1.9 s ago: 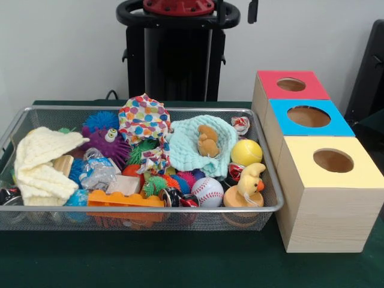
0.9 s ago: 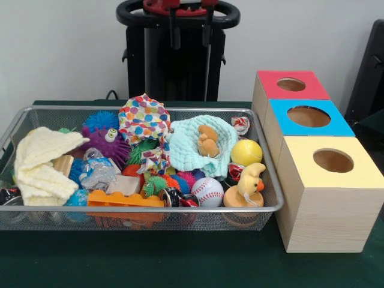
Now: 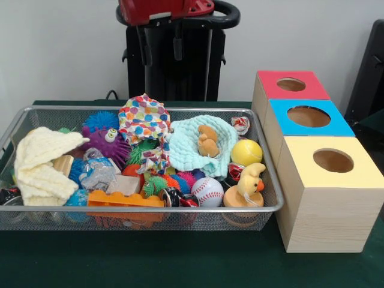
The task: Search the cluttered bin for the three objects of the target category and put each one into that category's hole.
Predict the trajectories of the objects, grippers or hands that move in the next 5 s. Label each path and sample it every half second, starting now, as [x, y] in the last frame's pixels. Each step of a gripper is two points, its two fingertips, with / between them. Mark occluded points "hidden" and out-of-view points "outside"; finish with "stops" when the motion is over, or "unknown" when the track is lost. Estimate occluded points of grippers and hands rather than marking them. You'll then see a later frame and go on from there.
gripper: [175, 58]/[152, 63] [176, 69]/[154, 76] [178, 79]/[155, 87] [171, 89]/[149, 98] [154, 101]/[131, 112] [143, 109]/[120, 121] [135, 125]/[110, 137] [126, 145]/[99, 158] [120, 154]/[94, 168] [118, 154]/[92, 168] [110, 154]/[83, 168]

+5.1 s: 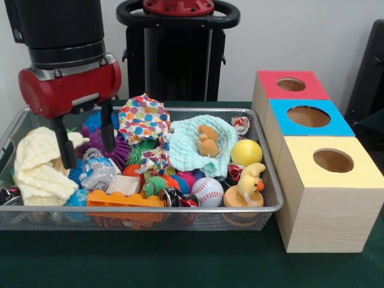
gripper: [106, 154]/[78, 167] [79, 152]/[50, 165] [71, 154]/[41, 166] [69, 155]/[40, 167] [61, 155]/[31, 166] [54, 155]/[23, 166] [46, 154]/[15, 165] [49, 148]/[20, 159] [65, 137]/[39, 148] [80, 133]/[56, 144] [84, 136]/[61, 147]

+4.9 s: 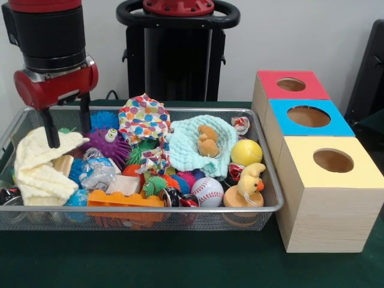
gripper: [83, 135]/[60, 146] [84, 137]/[62, 148] [88, 139]/[67, 150] [91, 145]/[71, 157] [92, 149]/[72, 161] [96, 150]/[77, 162] [100, 152]/[81, 164] [110, 154]/[93, 166] [116, 157]/[100, 168] [119, 160]/[103, 172] [119, 161]/[103, 172]

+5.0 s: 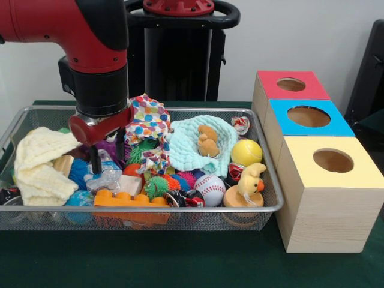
crushed clear plastic bottle: [104, 172] [104, 172] [104, 172] [104, 173] [104, 174] [104, 174] [104, 174] [100, 176] [92, 179] [89, 181] [86, 182]
gripper: [119, 161]/[103, 172] [118, 163]/[102, 174] [116, 168]/[99, 179] [113, 172]/[97, 182] [116, 174]/[101, 184] [115, 176]/[99, 185] [115, 176]/[98, 186] [111, 179]/[93, 189] [103, 185]/[84, 194] [100, 186]/[83, 195] [96, 188]/[91, 191]

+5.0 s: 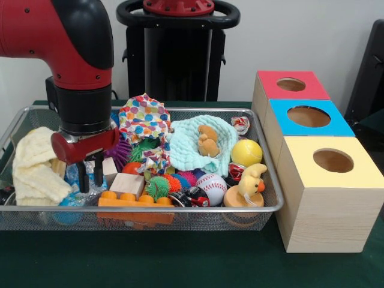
crushed clear plastic bottle: [86, 182] [86, 182] [85, 181] [82, 175] [74, 163] [65, 151] [64, 148] [66, 144] [71, 140] [78, 134] [88, 126]
gripper: [96, 188]/[91, 191] [96, 188]/[91, 191] [96, 188]/[91, 191] [94, 184]/[89, 186] [83, 169]/[78, 171] [72, 156]/[67, 158] [69, 151]/[64, 154] [73, 148]/[68, 150] [77, 143]/[71, 146] [86, 137]/[81, 139] [93, 130]/[88, 133]

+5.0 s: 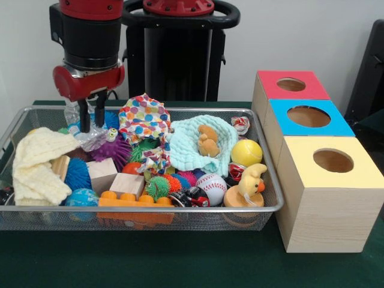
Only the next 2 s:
crushed clear plastic bottle: [88, 126] [100, 118] [114, 112] [126, 104] [134, 96]
gripper: [94, 130]/[89, 132] [107, 121]/[103, 123] [124, 113]/[119, 116] [136, 106]/[132, 108] [146, 97]/[142, 100]

